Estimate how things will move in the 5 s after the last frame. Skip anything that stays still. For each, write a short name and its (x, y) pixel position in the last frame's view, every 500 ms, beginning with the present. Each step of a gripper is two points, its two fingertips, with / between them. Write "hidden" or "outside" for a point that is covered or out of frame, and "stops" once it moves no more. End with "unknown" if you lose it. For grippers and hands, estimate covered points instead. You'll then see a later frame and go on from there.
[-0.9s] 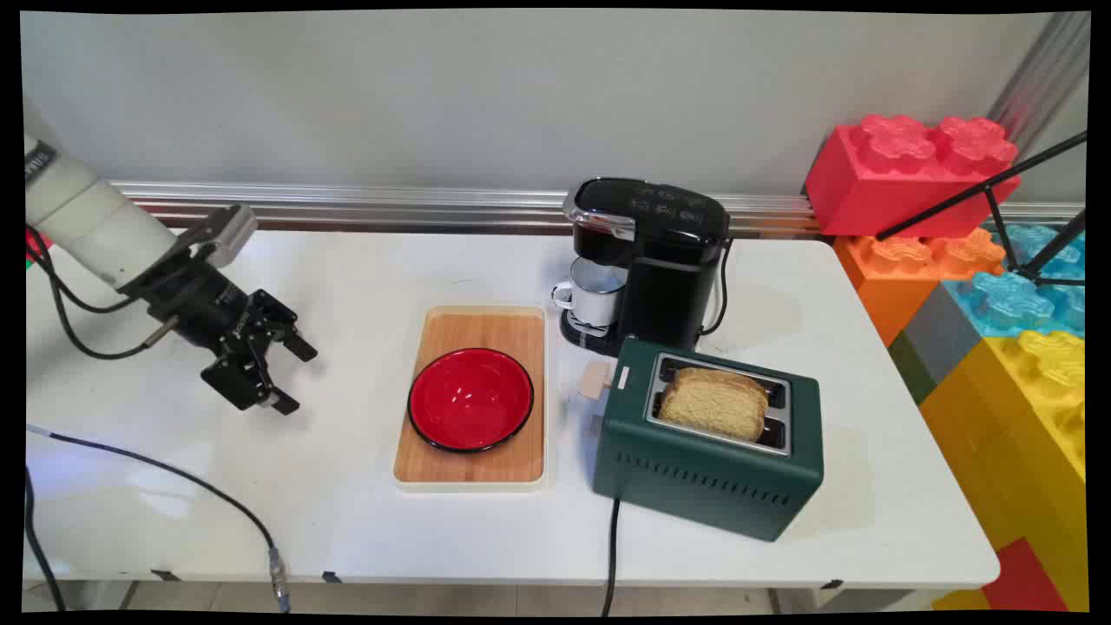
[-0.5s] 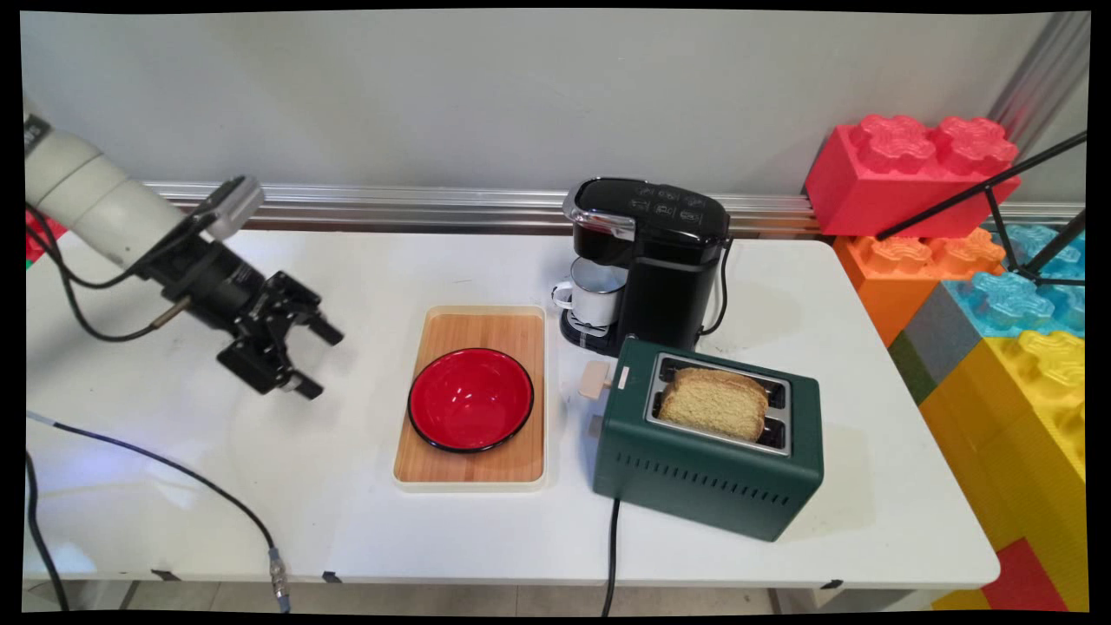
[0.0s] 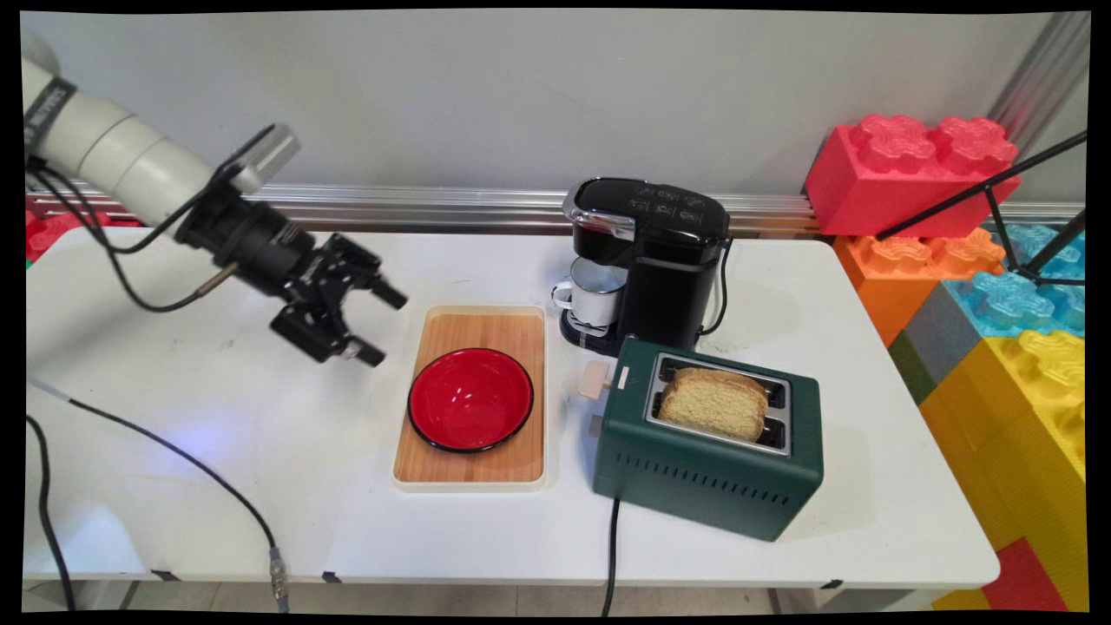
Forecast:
beige toaster lever: (594, 380) (594, 380) (594, 380) (594, 380) (594, 380) (594, 380) (594, 380) (593, 381) (591, 385) (589, 396) (587, 405)
robot gripper: (382, 361)/(405, 304) (434, 342)/(463, 278) (469, 339)/(491, 296) (494, 333)/(502, 320) (518, 341)/(523, 332) (545, 348)/(551, 340) (571, 355)/(576, 348) (588, 363)/(593, 356) (595, 374)/(601, 366) (595, 389)/(601, 380) (594, 400)/(600, 391)

